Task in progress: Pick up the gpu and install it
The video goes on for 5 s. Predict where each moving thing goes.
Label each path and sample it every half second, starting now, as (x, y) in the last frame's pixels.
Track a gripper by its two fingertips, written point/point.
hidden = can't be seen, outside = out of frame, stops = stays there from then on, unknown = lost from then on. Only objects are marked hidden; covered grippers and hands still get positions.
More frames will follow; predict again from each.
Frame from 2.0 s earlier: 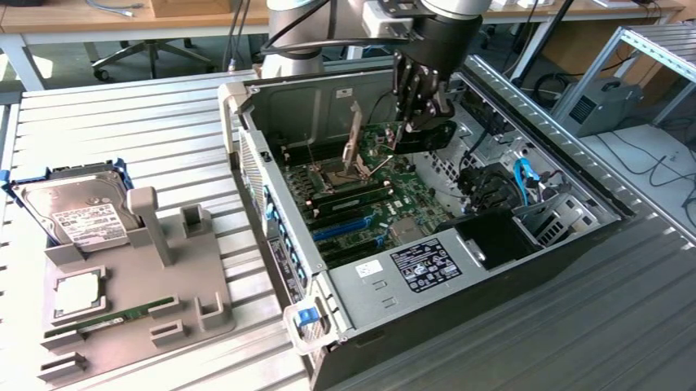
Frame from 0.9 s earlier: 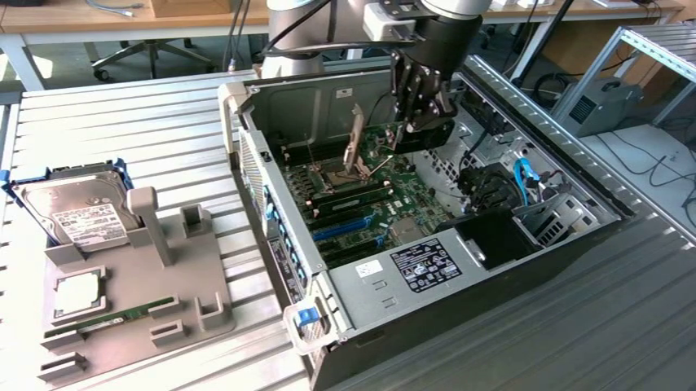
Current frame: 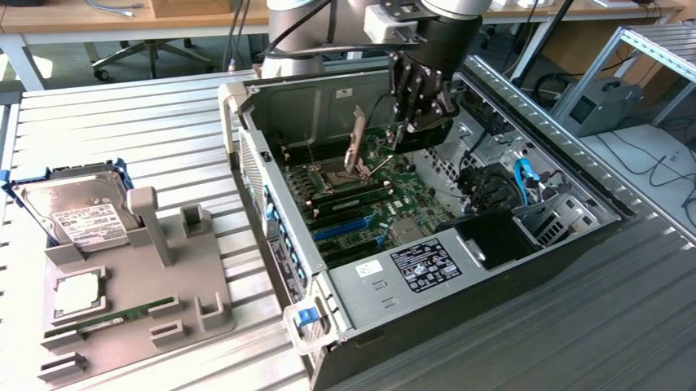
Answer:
graphics card with black fan: (403, 138) (403, 138) (403, 138) (403, 138) (401, 139) (397, 141) (392, 146) (391, 148) stops
gripper: (457, 135)/(462, 142) (457, 135)/(462, 142) (457, 135)/(462, 142) (457, 135)/(462, 142) (456, 135)/(462, 143) (451, 137)/(456, 145) (447, 140)/(452, 148) (443, 144)/(449, 152) stops

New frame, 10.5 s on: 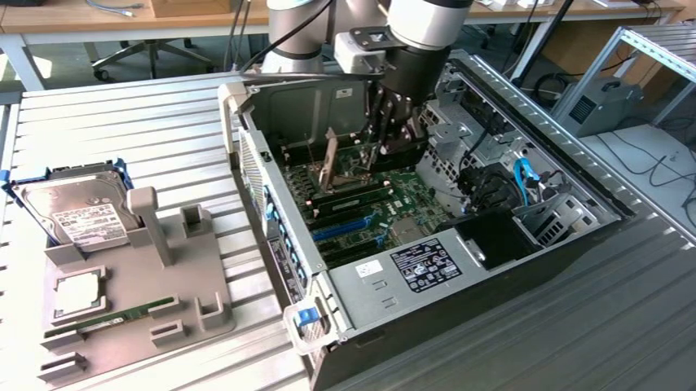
graphics card with black fan: (378, 156) (377, 158) (376, 159) (376, 160) (375, 161) (374, 163) (373, 166) (372, 169) (371, 171) stops
gripper: (431, 153)/(436, 161) (430, 155)/(434, 163) (430, 155)/(434, 163) (429, 156)/(434, 164) (429, 156)/(433, 165) (428, 157)/(433, 166) (427, 160)/(431, 168) (426, 160)/(431, 169) (426, 161)/(430, 169) (425, 163)/(429, 171) (423, 169)/(427, 178)

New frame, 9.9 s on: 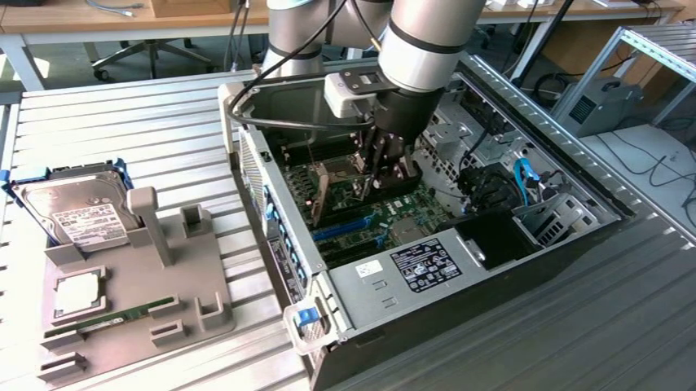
graphics card with black fan: (371, 189) (371, 189) (370, 189) (368, 191) (366, 192) (364, 193) (362, 195) (360, 197) (358, 199) (354, 202) (352, 204)
gripper: (423, 182)/(428, 191) (422, 182)/(427, 191) (422, 182)/(427, 191) (421, 183)/(425, 192) (420, 185)/(424, 194) (418, 187)/(422, 196) (416, 187)/(421, 196) (412, 189)/(417, 198) (409, 192)/(414, 201) (405, 194)/(410, 203) (403, 196)/(408, 205)

